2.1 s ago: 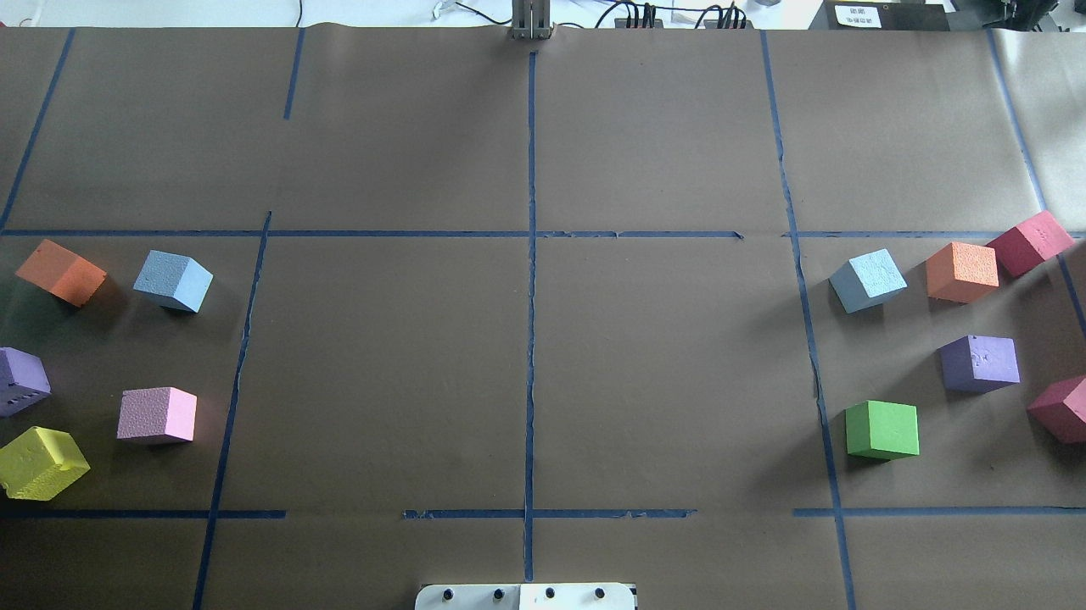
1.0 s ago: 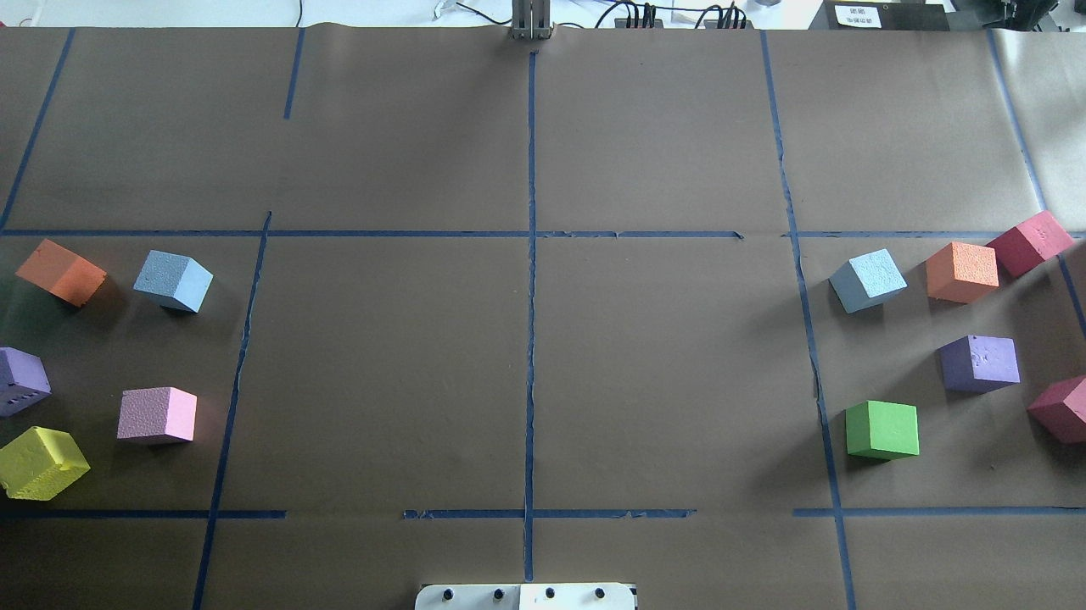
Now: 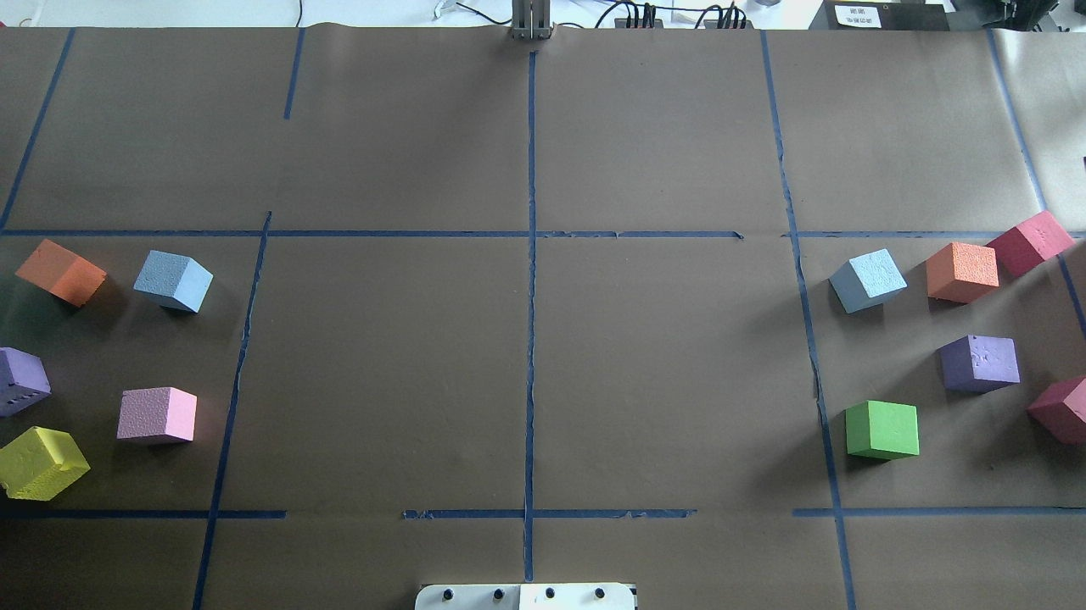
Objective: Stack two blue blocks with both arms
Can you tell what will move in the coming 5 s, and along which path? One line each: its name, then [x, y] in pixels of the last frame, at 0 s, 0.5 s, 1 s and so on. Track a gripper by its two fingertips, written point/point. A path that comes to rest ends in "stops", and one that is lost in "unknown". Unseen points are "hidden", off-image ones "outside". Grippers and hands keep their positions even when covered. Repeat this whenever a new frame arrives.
light blue block: [867, 280] [867, 280] [867, 280] [867, 280] [867, 281] [859, 271] [812, 228] [674, 243] [556, 267] [523, 279] [524, 282]
robot's right gripper: [1025, 184]/[1084, 186] [923, 242]/[983, 238] [872, 270]/[929, 261] [848, 285]/[904, 273] [828, 295]/[881, 283] [839, 276]/[873, 269] [786, 236]/[822, 230] [645, 247]/[684, 245] [534, 271]/[572, 273] [505, 283]/[542, 284] [507, 287]/[545, 287]

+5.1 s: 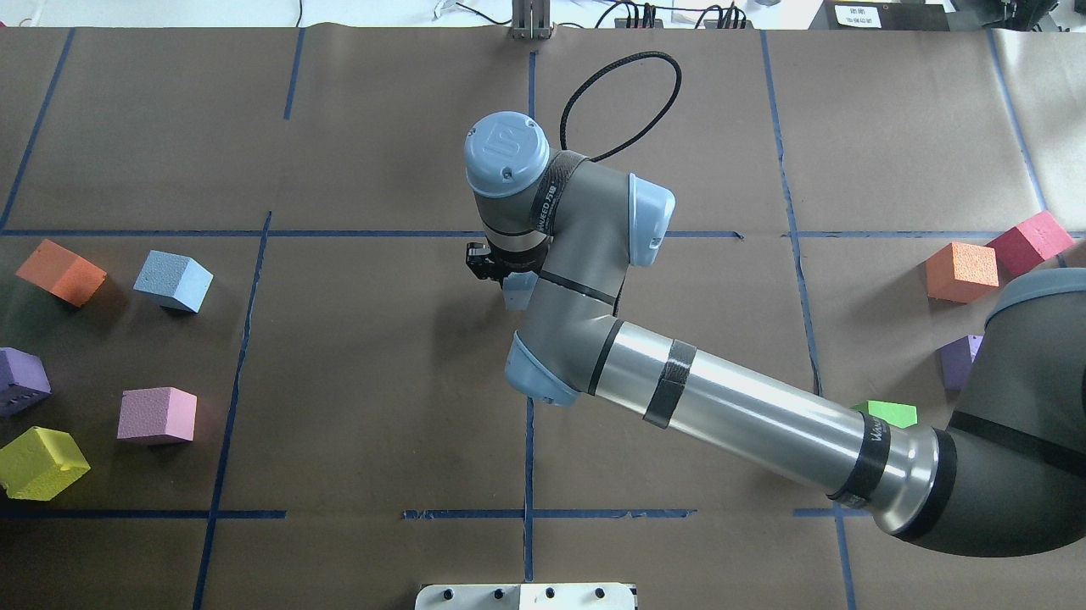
light blue block: [173, 281] [173, 281] [173, 281] [173, 281] [173, 281] [173, 281] [173, 281] [175, 282] [191, 272] [252, 246] [382, 230]
robot's left gripper: outside outside outside outside outside/[4, 219] [80, 243]/[142, 252] [136, 263]/[193, 273] [154, 270]/[207, 280] [165, 272]/[201, 278] [228, 228]/[270, 232] [379, 225]/[419, 224]
robot's right gripper: [508, 287]/[547, 287] [496, 283]/[557, 284] [486, 249]/[554, 253] [551, 149]/[639, 162] [793, 99]/[881, 95] [976, 114]/[1056, 99] [1073, 131]/outside outside outside outside outside

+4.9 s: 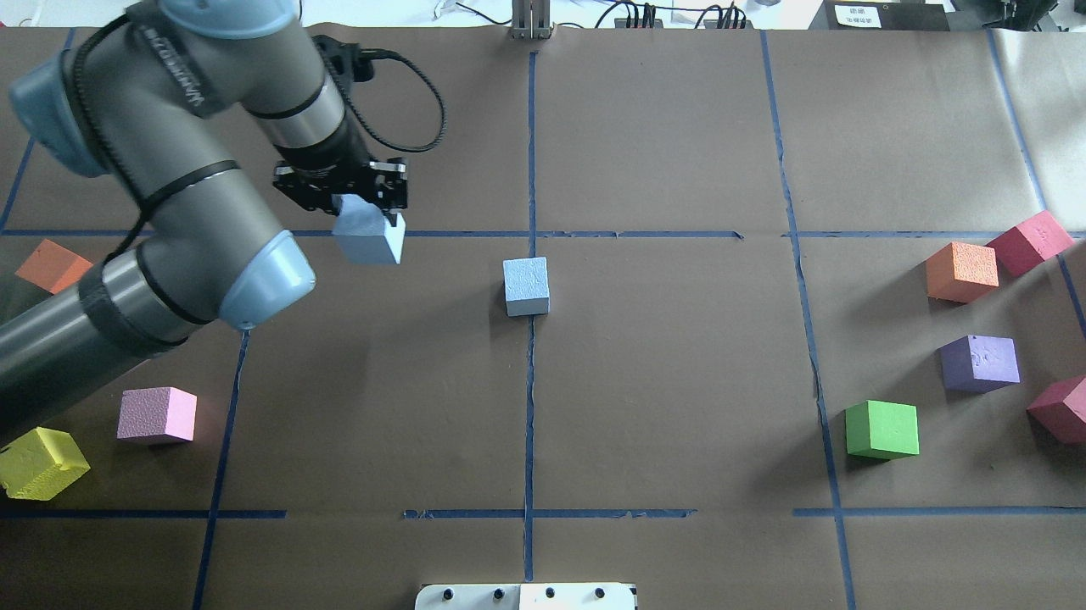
light blue block: [368, 229] [461, 240] [521, 258] [526, 264] stops
robot's left gripper: [354, 223]/[394, 223] [467, 236]/[507, 233] [503, 256]/[542, 252] [508, 260]/[546, 256] [507, 260]/[545, 256] [506, 260]/[543, 256] [502, 257]/[549, 250] [492, 253]/[558, 241] [463, 234]/[532, 220] [285, 202]/[362, 201] [21, 147]/[100, 160]

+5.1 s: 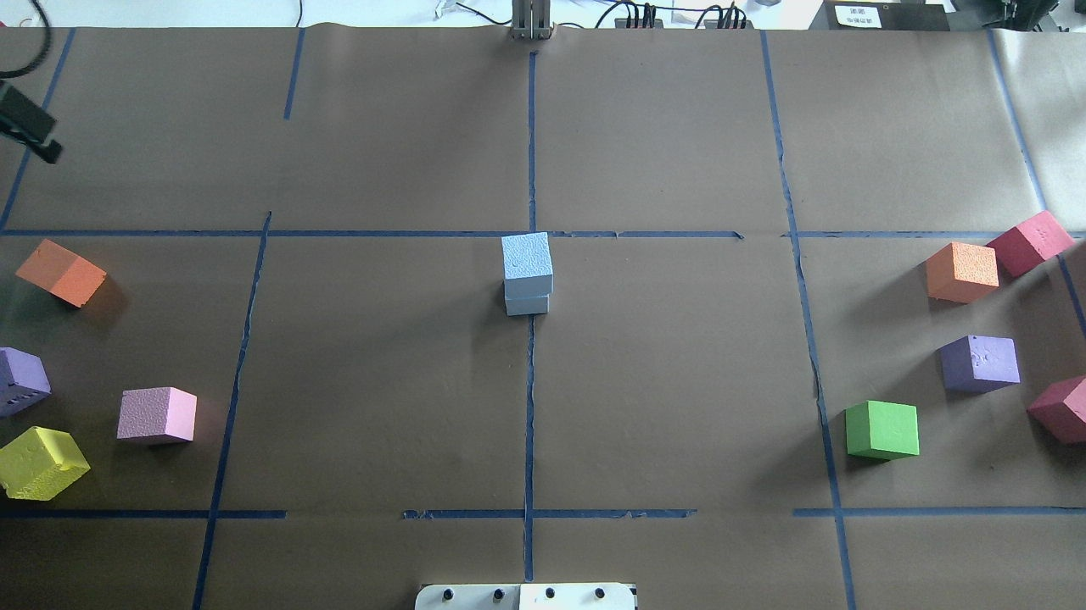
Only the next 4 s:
robot's left gripper: outside/[57, 157] outside outside outside outside outside outside stops

